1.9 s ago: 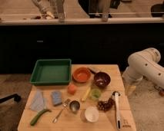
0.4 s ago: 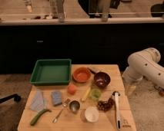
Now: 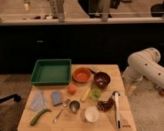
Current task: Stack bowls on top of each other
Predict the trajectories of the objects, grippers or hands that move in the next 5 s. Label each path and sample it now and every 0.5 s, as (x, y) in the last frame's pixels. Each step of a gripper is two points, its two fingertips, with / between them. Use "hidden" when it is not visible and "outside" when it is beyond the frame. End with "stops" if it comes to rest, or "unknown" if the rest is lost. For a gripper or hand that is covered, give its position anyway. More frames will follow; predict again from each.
robot's right gripper: (128, 96)/(123, 77) (128, 96)/(123, 77) (128, 96)/(123, 77) (128, 96)/(123, 77) (127, 95)/(120, 77) (123, 93)/(113, 77) (118, 89)/(104, 77) (117, 88)/(102, 78) (117, 87)/(101, 80) (118, 86)/(102, 80) (119, 88)/(102, 83)

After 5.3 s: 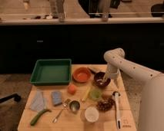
dark purple bowl: (102, 80) (102, 80) (102, 80) (102, 81) (102, 81) (103, 79) (102, 76) (100, 75) (95, 74) (90, 73) (85, 72)
robot's right gripper: (118, 88)/(102, 83) (118, 89)/(102, 84) (116, 89)/(103, 85) (111, 87)/(108, 87) (110, 86)/(109, 86) (111, 82)/(110, 82) (111, 80)/(110, 79) (108, 78)/(107, 78) (104, 78)/(103, 78) (98, 77)/(97, 76) (93, 75)/(92, 75)

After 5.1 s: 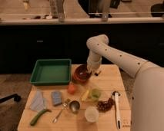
dark purple bowl: (84, 72) (82, 73) (81, 73) (80, 73) (82, 72) (84, 72) (85, 73) (85, 74) (84, 74) stops
robot's right gripper: (92, 75)/(91, 75) (90, 75)/(89, 75) (88, 76)/(87, 75) (87, 75)/(86, 75) (87, 73)/(87, 73) (90, 74)/(89, 74) (92, 76)/(91, 76) (92, 78)/(91, 78) stops

